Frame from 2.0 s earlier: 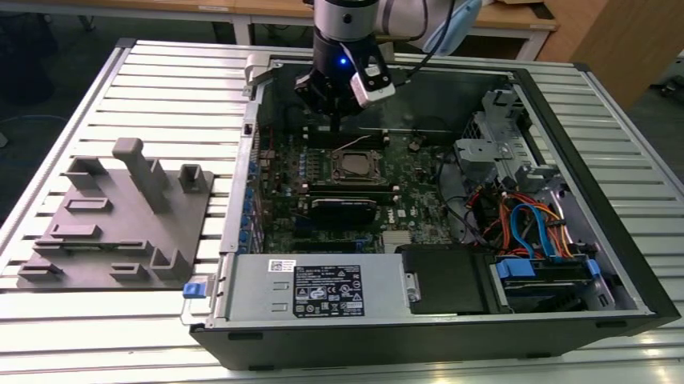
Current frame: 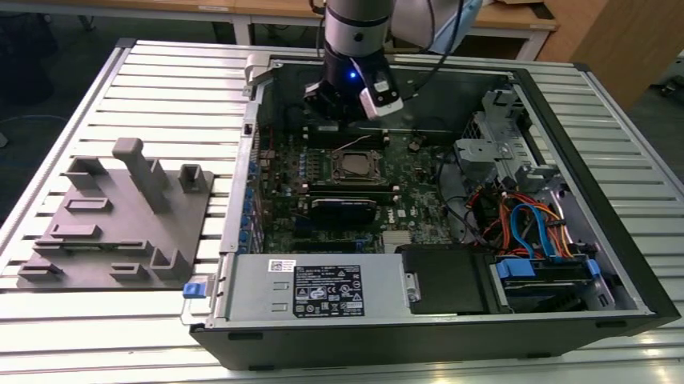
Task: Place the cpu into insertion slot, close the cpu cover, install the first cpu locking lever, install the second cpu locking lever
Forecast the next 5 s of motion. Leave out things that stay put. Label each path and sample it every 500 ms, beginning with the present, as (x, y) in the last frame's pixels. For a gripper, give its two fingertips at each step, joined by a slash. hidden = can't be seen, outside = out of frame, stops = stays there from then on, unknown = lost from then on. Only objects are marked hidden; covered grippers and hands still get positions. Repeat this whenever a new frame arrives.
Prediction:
gripper: (341, 138)/(340, 138) (344, 140)/(344, 140) (347, 143)/(347, 143) (350, 143)/(350, 143) (353, 144)/(353, 144) stops

